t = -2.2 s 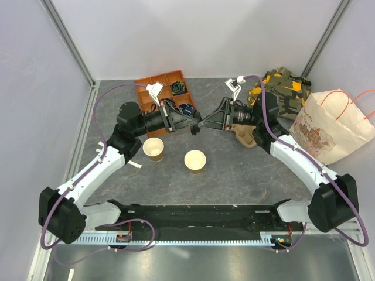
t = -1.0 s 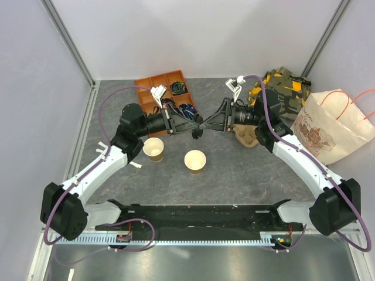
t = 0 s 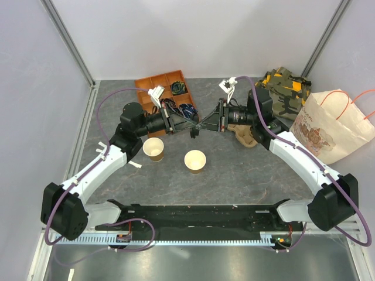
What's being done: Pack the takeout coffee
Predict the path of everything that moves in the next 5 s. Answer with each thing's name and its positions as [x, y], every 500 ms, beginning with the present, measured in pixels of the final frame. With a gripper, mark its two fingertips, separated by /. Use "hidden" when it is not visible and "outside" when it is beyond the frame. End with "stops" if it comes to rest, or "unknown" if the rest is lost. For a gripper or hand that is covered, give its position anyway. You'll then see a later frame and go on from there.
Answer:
black cup lid: [195, 126] [195, 127] [195, 128] [196, 130] [200, 133] hidden hidden hidden hidden hidden hidden
robot's left gripper: [196, 124]/[196, 124] [196, 124]/[196, 124] [197, 124]/[197, 124] [192, 128]/[196, 124] [171, 137]/[178, 133] [147, 122]/[160, 121] [146, 124]/[158, 122] stops
robot's right gripper: [196, 127]/[197, 125] [196, 129]/[197, 127] [197, 129]/[197, 129] [198, 134]/[198, 134] [203, 143]/[203, 143] [196, 169]/[196, 169] [198, 164]/[198, 164] [198, 164]/[198, 164] [197, 165]/[197, 165] [198, 165]/[198, 164] [200, 169]/[198, 162]

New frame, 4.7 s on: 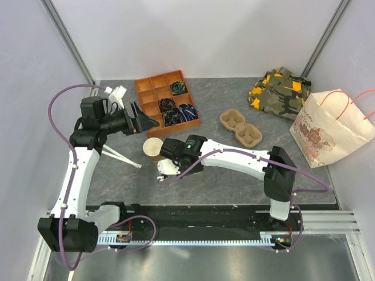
robot's left gripper: [147, 126]/[158, 123] [147, 126]/[158, 123] [149, 128]/[159, 125] [170, 150]/[171, 149] [189, 156]/[189, 156] [193, 157]/[193, 157] [194, 158]/[194, 158] [192, 157]/[192, 157] [192, 157]/[192, 157] [192, 157]/[192, 157] [192, 154]/[192, 154]
robot's right gripper: [199, 167]/[198, 163] [201, 169]/[198, 161] [194, 164]/[191, 152] [218, 133]/[222, 128] [203, 145]/[204, 145] [198, 153]/[199, 154] [197, 157]/[198, 158] [196, 157]/[197, 158] stops

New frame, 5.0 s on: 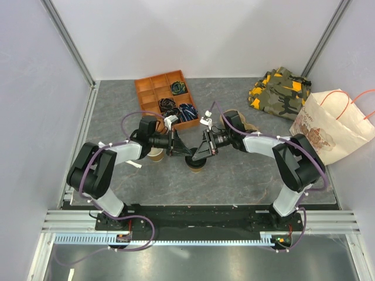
robot's left gripper: [192, 154]/[192, 154] [195, 157]/[195, 157] [196, 164]/[196, 164] [199, 163]/[199, 163] [199, 162]/[199, 162] [201, 160]/[201, 160] [194, 149]/[198, 152] [174, 163]/[185, 179] [192, 179]/[181, 195] [203, 179]/[188, 184] [201, 169]/[190, 173]
robot's right gripper: [194, 159]/[194, 159] [194, 156]/[195, 156] [195, 149]/[196, 150] [193, 151]/[193, 152] [193, 152]/[193, 152] [191, 147]/[192, 148] [197, 128]/[198, 127] [212, 137]/[222, 137] [219, 134]/[231, 134] [222, 132]/[232, 134] [222, 132]/[231, 134]

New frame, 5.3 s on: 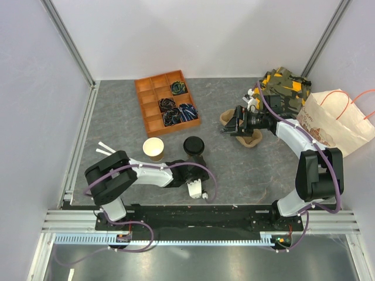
black cup lid: [194, 145] [193, 131] [193, 131] hidden [193, 131] stops
brown paper cup: [194, 150] [193, 135] [193, 135] hidden [193, 135] stops
robot's left gripper: [202, 157]/[191, 161] [202, 142]/[191, 148] [219, 156]/[207, 169] [189, 125]/[194, 138] [189, 129]/[194, 140] [189, 131]/[194, 142] stops
robot's right gripper: [222, 131]/[231, 134] [222, 130]/[231, 133] [232, 120]/[244, 116] [241, 143]/[249, 139] [240, 144]/[245, 141] [239, 140]/[244, 137] [238, 140]/[243, 137] [239, 138]/[242, 137] [238, 139]/[242, 136] [238, 139]/[242, 137] [240, 136]/[240, 136]

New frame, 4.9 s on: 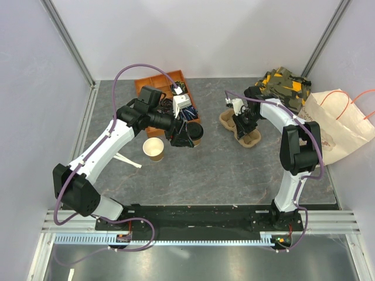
cardboard cup carrier: [240, 128] [242, 127] [244, 127] [245, 129] [245, 129] [246, 129] stops
robot's left gripper: [189, 134]/[194, 145] [189, 134]/[194, 145] [188, 132]/[194, 138] [219, 139]/[227, 138] [230, 143]/[236, 142] [234, 142]/[239, 140] [237, 140]/[241, 139] [237, 139]/[240, 138] [238, 139]/[238, 139] stops

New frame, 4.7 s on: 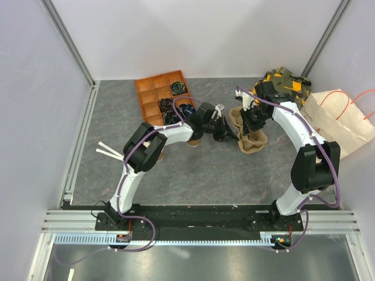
robot's right gripper: [244, 134]/[244, 134] [245, 135]/[245, 135] [240, 131]/[245, 127] [235, 130]/[239, 127] [234, 131]/[238, 129] [234, 131]/[236, 130] [234, 131]/[236, 130] [234, 131]/[236, 130] [235, 131]/[235, 131] [239, 130]/[239, 130] [243, 130]/[243, 130]

